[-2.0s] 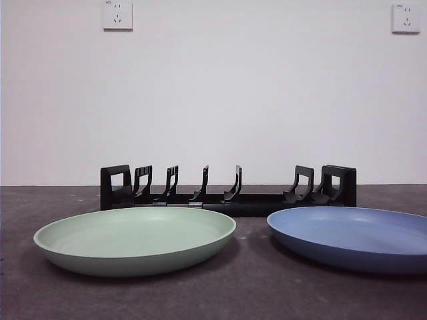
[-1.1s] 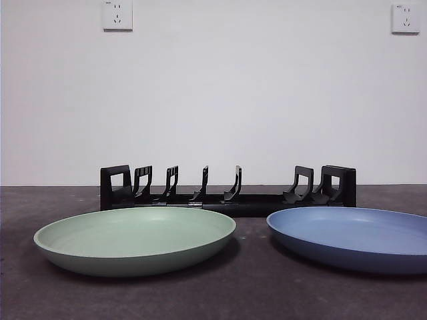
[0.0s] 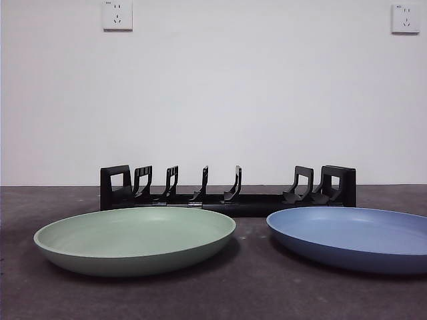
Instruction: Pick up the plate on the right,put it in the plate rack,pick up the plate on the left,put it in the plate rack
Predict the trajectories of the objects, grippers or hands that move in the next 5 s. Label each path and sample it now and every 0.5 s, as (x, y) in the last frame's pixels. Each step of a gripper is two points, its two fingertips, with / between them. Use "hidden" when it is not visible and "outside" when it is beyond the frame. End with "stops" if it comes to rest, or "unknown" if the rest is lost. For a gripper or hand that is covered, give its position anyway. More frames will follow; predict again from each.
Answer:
blue plate: (363, 239) (363, 239) (363, 239) (363, 239) (363, 239) (361, 239) (350, 212) (333, 93) (289, 20) (278, 6) (264, 13)
left gripper: outside outside outside outside outside outside outside outside (174, 31)/(200, 0) (185, 32)/(206, 0) (201, 18)/(204, 2)
right gripper: outside outside (403, 131)/(426, 140) (399, 190)/(426, 200) (402, 217)/(426, 228) (413, 228)/(426, 237) (421, 203)/(426, 208) (411, 96)/(422, 101) outside outside outside

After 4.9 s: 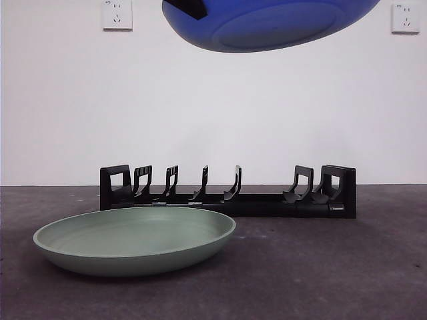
blue plate: (272, 9) (231, 27) (181, 30) (165, 79) (163, 126) (160, 146) (162, 151) stops
left gripper: (203, 17)/(206, 0) (195, 25)/(196, 11) (178, 6)/(179, 3) (173, 56)/(172, 51) (173, 107)/(171, 101) (171, 130)/(170, 124) (176, 132)/(171, 123) outside outside outside outside
right gripper: outside outside outside (327, 0)/(373, 15) (323, 9)/(373, 38) (322, 12)/(372, 45) (322, 12)/(373, 45) (288, 22)/(337, 58) (242, 86)/(293, 116) (208, 188)/(261, 206) (203, 223)/(243, 233)

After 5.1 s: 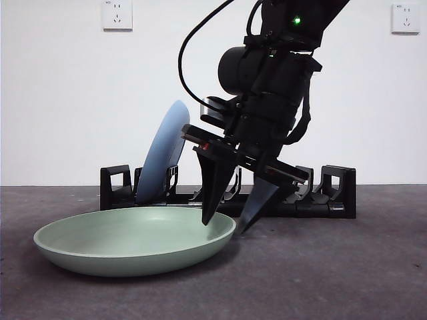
green plate: (135, 241) (124, 241) (129, 238) (166, 107) (193, 11) (184, 0) (178, 0) (165, 0) (177, 3) (215, 12) (239, 45)
right gripper: (205, 225)/(240, 233) (216, 227)/(222, 227) (221, 210)/(227, 211) (250, 98)/(258, 99) (288, 15)/(297, 19) (252, 8)/(260, 13) (255, 12)/(262, 18) (243, 6)/(262, 19) (230, 0)/(266, 21) outside outside

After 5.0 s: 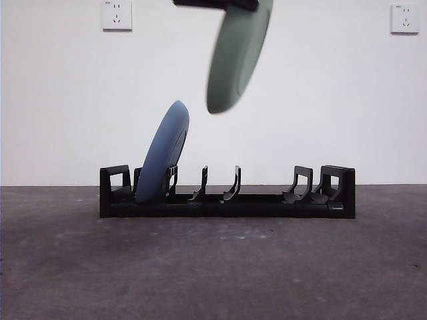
green plate: (240, 46) (233, 89) (233, 136) (230, 150) (234, 155) stops
left gripper: (257, 9)/(255, 3) (252, 69)/(250, 64) (252, 116)/(251, 111) (244, 131)/(247, 127) (227, 125)/(250, 121) (189, 49)/(213, 37) outside outside outside outside outside
right gripper: outside (378, 23)/(416, 60) (368, 14)/(406, 52) (370, 16)/(408, 54) (372, 17)/(409, 55) (371, 16)/(407, 55) (365, 7)/(400, 49) (365, 8)/(400, 50) (372, 15)/(397, 45) (391, 34)/(396, 38) (408, 47)/(412, 51)

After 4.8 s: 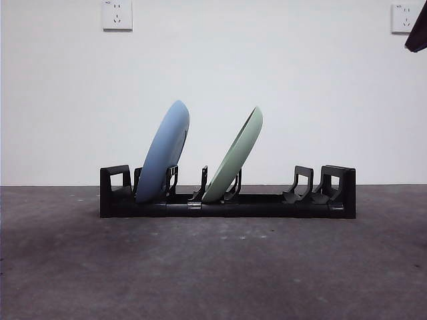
right gripper: (407, 46)/(411, 50) (411, 48)/(415, 52) (413, 49)/(418, 53) (413, 49)/(418, 53) (415, 49)/(420, 53) outside outside outside outside outside outside

